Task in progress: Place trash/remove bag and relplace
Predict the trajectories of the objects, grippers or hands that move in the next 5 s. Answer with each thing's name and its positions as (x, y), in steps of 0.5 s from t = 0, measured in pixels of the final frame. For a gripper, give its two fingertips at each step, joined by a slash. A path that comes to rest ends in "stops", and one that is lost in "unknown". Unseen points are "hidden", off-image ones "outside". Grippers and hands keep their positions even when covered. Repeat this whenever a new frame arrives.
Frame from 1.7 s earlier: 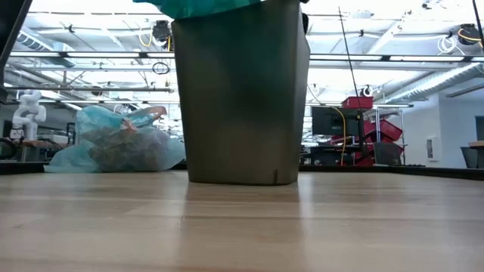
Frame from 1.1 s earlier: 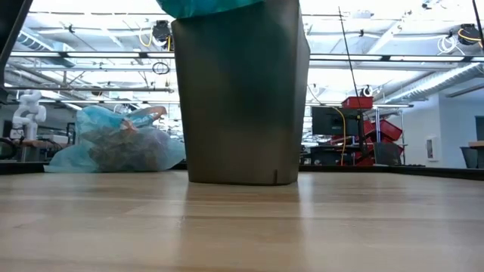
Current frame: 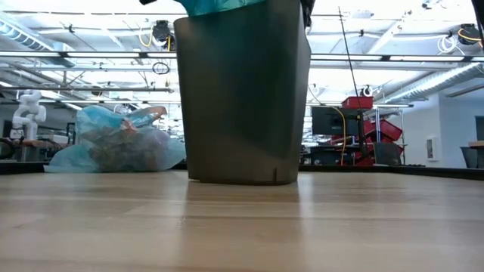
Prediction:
empty teal trash bag: (240, 51) (222, 49) (218, 49) (218, 49) (218, 49) (217, 49) (216, 48) (219, 49) stops
left gripper: (193, 6)/(198, 2) outside outside outside outside outside outside outside outside (163, 26)/(168, 23) (163, 25)/(168, 22)
right gripper: (306, 33)/(293, 26) (274, 18)/(264, 11) outside outside outside (265, 7)/(260, 2) outside outside outside outside outside

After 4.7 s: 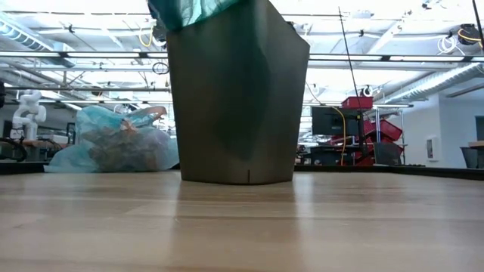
empty teal trash bag: (222, 49) (223, 49) (223, 50) (222, 51) (221, 53) (221, 54) (223, 55) (225, 55) (229, 55) (234, 54) (235, 53)
left gripper: (163, 26)/(168, 23) (163, 25)/(167, 22) (162, 24)/(167, 21) (162, 28)/(167, 25) (163, 40)/(167, 37) (162, 42)/(166, 39) (166, 48)/(170, 44) (167, 42)/(170, 38) (168, 37)/(171, 34) (166, 32)/(170, 28) (166, 28)/(170, 24)
right gripper: outside outside outside outside outside outside outside outside (284, 16)/(280, 13) (300, 22)/(296, 19) (312, 35)/(309, 32)

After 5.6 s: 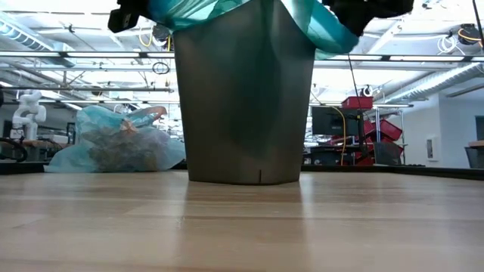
empty teal trash bag: (244, 53) (244, 56) (239, 56) (238, 56) (241, 55) (244, 54) (248, 55) (253, 55) stops
left gripper: (166, 26)/(170, 23) (166, 41)/(170, 37) (165, 48)/(169, 45) (165, 57)/(172, 47) (169, 67)/(184, 42) (169, 60)/(187, 32) (169, 48)/(188, 20) (172, 32)/(191, 6) outside outside outside
right gripper: (344, 47)/(340, 44) (327, 69)/(322, 66) (321, 71)/(317, 68) (321, 75)/(313, 68) (327, 81)/(308, 66) (328, 66)/(307, 50) (327, 50)/(306, 35) (327, 39)/(306, 24) outside outside outside

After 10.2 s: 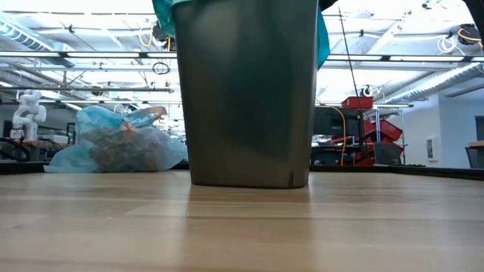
dark translucent trash bin: (247, 87) (248, 87) (253, 86) (258, 86) (261, 86) stops
empty teal trash bag: (253, 54) (253, 53) (258, 53) (261, 54) stops
left gripper: (175, 4)/(180, 1) (179, 20)/(184, 17) (185, 29)/(190, 25) (190, 39)/(195, 35) (193, 38)/(197, 34) (193, 30)/(198, 26) (194, 22)/(199, 17) (194, 20)/(199, 16) (194, 20)/(199, 16) (194, 20)/(199, 16) (192, 17)/(206, 5)
right gripper: (310, 20)/(306, 16) (309, 21)/(304, 17) (314, 18)/(309, 14) outside outside outside (315, 40)/(306, 23) (318, 46)/(309, 26) (323, 31)/(314, 11) (324, 8)/(316, 2) (324, 2)/(316, 0)

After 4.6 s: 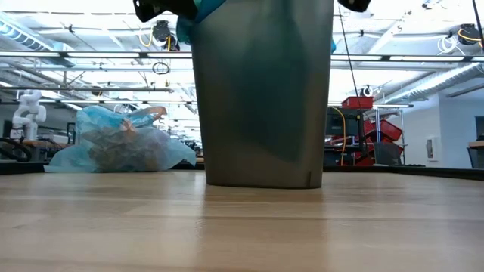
empty teal trash bag: (262, 55) (262, 56) (261, 56) (261, 56) (261, 56) (261, 56) (261, 56) (261, 56) (261, 57) (258, 59) (253, 63)
left gripper: (194, 20)/(199, 16) (191, 17)/(207, 2) (193, 3)/(212, 0) outside outside outside outside outside outside outside outside

